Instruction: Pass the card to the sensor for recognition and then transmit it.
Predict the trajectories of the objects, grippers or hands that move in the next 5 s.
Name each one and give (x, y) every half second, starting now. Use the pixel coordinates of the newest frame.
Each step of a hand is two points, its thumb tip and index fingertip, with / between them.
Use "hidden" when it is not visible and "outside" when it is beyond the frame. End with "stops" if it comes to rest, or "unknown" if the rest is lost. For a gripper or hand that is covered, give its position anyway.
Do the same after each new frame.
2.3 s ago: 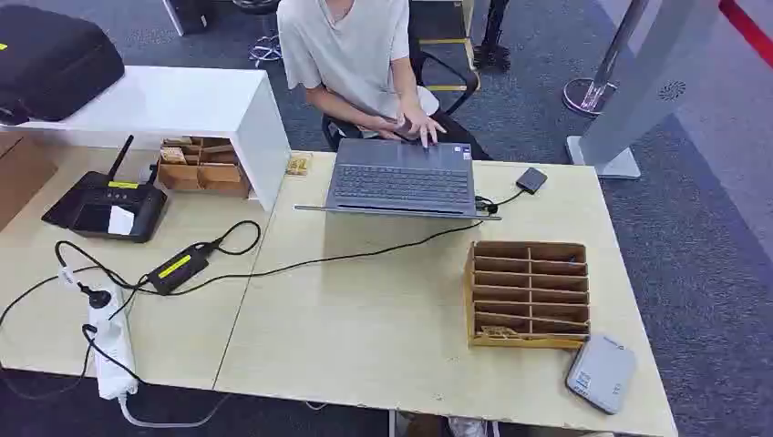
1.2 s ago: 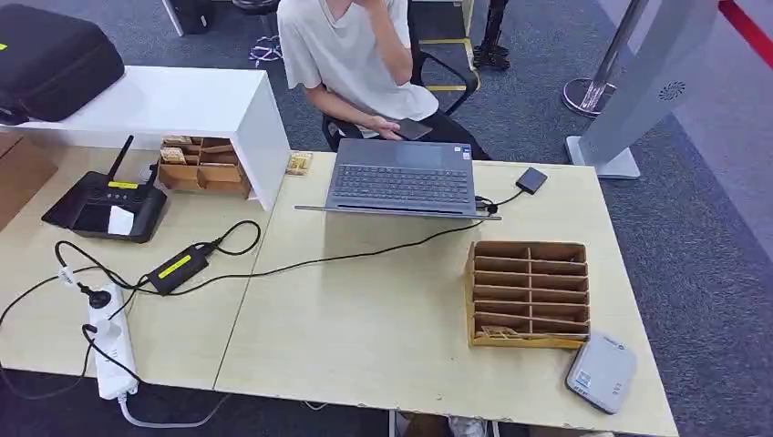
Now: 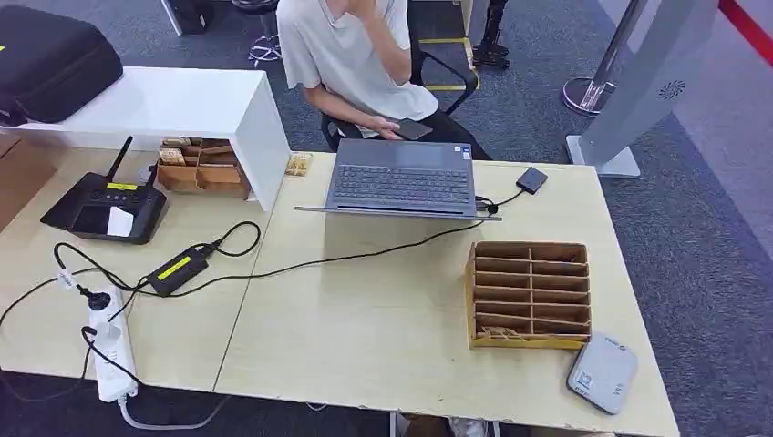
tan printed card: (298, 163) (298, 163) (330, 154) (383, 139) (435, 124) (500, 130) (532, 146) (535, 161) (524, 166) (513, 167) (513, 171)
robot hand: outside outside outside outside outside (740, 316)/(771, 260) (664, 266)/(682, 201) (550, 193)/(549, 117) (518, 181)/(515, 124) (512, 181)/(503, 153) (512, 183)/(505, 161)
human hand on the right: (339, 7)/(335, 0) (310, 109)/(310, 116) (330, 142)/(333, 153) (382, 128)/(390, 138) (434, 115)/(446, 123) (497, 120)/(511, 125) (529, 136)/(543, 139) (533, 148)/(547, 150) (521, 151)/(537, 151) (503, 150)/(520, 149) (467, 144)/(480, 147)
human hand on the left: (399, 126)/(402, 139) (399, 126)/(402, 139) (398, 128)/(402, 139) (397, 131)/(401, 139) (396, 133)/(400, 140) (416, 135)/(414, 141) (423, 136)/(417, 142) (413, 136)/(409, 142) stops

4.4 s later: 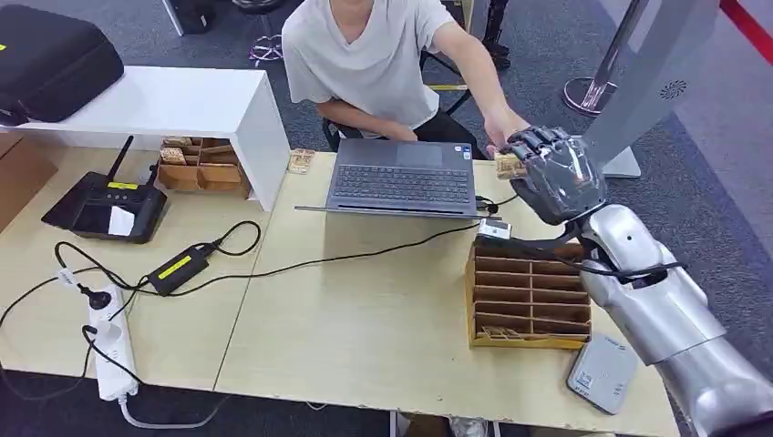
tan printed card: (513, 167) (513, 171) (513, 175) (550, 204) (612, 251) (657, 295) (666, 336) (646, 365) (630, 378) (617, 382) (606, 386)
robot hand: (512, 181)/(502, 151) (512, 183)/(504, 159) (512, 185)/(506, 167) (552, 215)/(549, 199) (618, 262)/(618, 247) (665, 307)/(661, 292) (676, 348)/(672, 333) (649, 375)/(644, 360) (629, 387)/(624, 372) (617, 392)/(612, 377) (605, 395)/(601, 381)
human hand on the right: (510, 151)/(528, 150) (474, 145)/(488, 147) (439, 139)/(448, 145) (423, 133)/(430, 141) (420, 129)/(426, 138) (418, 126)/(425, 136) (424, 132)/(433, 141) stops

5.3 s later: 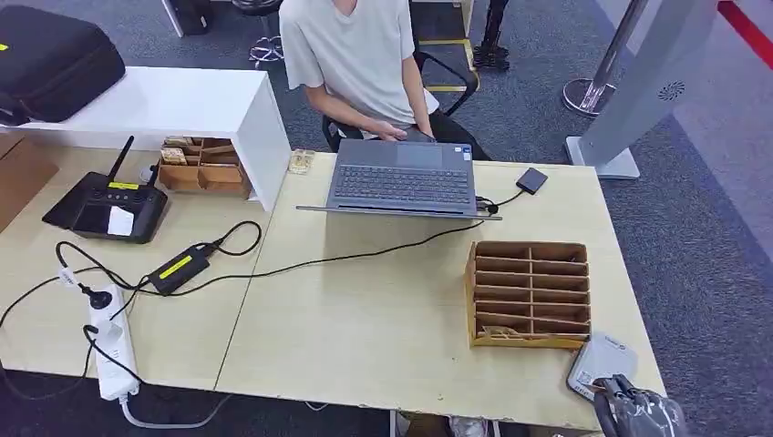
tan printed card: (601, 386) (620, 366) (659, 299) (704, 122) (644, 103) (585, 85) (568, 101) hidden (308, 147) (295, 168) (294, 171)
robot hand: (600, 396)/(595, 381) (622, 374)/(616, 361) (668, 310)/(663, 297) (710, 132)/(704, 116) (651, 113)/(644, 97) (592, 95)/(583, 77) (575, 110)/(568, 92) (560, 150)/(539, 87) (547, 164)/(530, 92) (546, 207)/(544, 136) (560, 281)/(565, 213)
human hand on the right: (424, 133)/(434, 142) (424, 133)/(434, 142) (424, 133)/(434, 142) (482, 106)/(490, 120) (522, 111)/(537, 109) (563, 116)/(585, 98) (547, 128)/(570, 110) (458, 133)/(481, 136) (324, 140)/(311, 148) (299, 153)/(299, 168) (293, 155)/(298, 169)

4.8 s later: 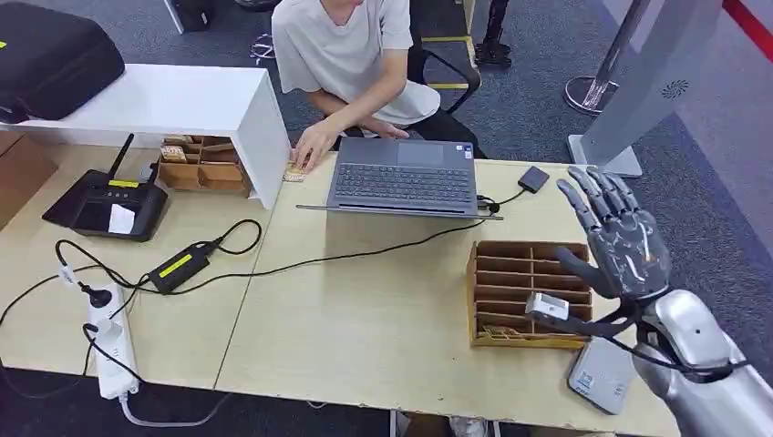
robot hand: (557, 251)/(559, 182) (565, 325)/(572, 260) (567, 345)/(564, 275) (566, 364)/(556, 290) (560, 379)/(544, 305) (550, 390)/(534, 317) (542, 387)/(529, 316) (546, 380)/(537, 311) (556, 372)/(548, 304) (575, 373)/(574, 303) (572, 380)/(572, 310)
human hand on the right: (294, 155)/(297, 169) (291, 157)/(298, 168) (365, 143)/(372, 153) (423, 130)/(430, 140) (420, 126)/(427, 136) (424, 129)/(431, 140) stops

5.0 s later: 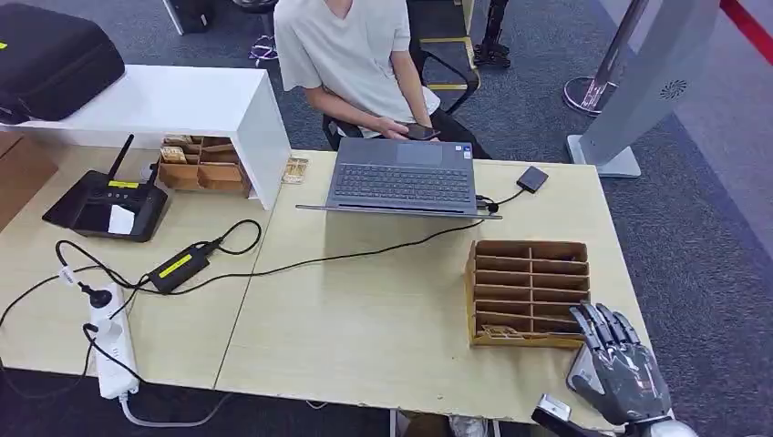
tan printed card: hidden (563, 337) (567, 344) (571, 352) (576, 269) (572, 173) (528, 125) (499, 120) (461, 137) (391, 153) (320, 169)
cardboard divider box: (529, 295) (530, 295) (533, 303) (536, 311) stops
robot hand: (572, 380)/(572, 310) (574, 356)/(568, 334) (576, 359)/(572, 339) (578, 363)/(575, 344) (588, 276)/(584, 258) (588, 177)/(582, 158) (541, 129)/(537, 108) (513, 126)/(506, 96) (510, 140)/(500, 82) (538, 147)/(526, 84) (566, 154)/(551, 86)
human hand on the right: (425, 130)/(432, 140) (425, 130)/(432, 140) (425, 130)/(432, 140) (425, 130)/(432, 140) (449, 132)/(458, 141) (471, 134)/(487, 140) (468, 142)/(503, 135) (476, 152)/(504, 132) (446, 151)/(475, 140) (380, 156)/(398, 156) (315, 161)/(321, 172)

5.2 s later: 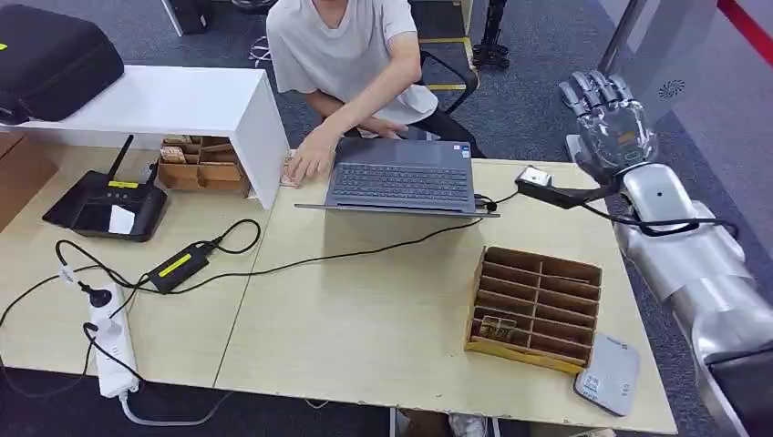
cardboard divider box: (533, 309) (533, 309) (533, 309) (533, 309) (533, 309) (531, 302) (529, 290) stops
tan printed card: (496, 327) (496, 327) (496, 327) (496, 327) (496, 327) (498, 322) (500, 313) stops
robot hand: (577, 157)/(562, 87) (613, 156)/(595, 83) (648, 155)/(629, 80) (678, 167)/(661, 89) (706, 189)/(694, 111) outside outside outside outside outside outside
human hand on the right: (289, 163)/(290, 179) (297, 154)/(292, 165) (306, 145)/(294, 152) (376, 145)/(378, 152) (500, 211)/(537, 229) (507, 234)/(526, 252) (504, 225)/(521, 240) (519, 222)/(547, 241) (400, 146)/(393, 153) (302, 162)/(302, 177) (295, 163)/(293, 177)
human hand on the left: (406, 129)/(399, 139) (406, 130)/(400, 139) (407, 130)/(401, 139) (414, 132)/(407, 139) (431, 136)/(422, 141) (432, 138)/(422, 142) (430, 138)/(421, 142) stops

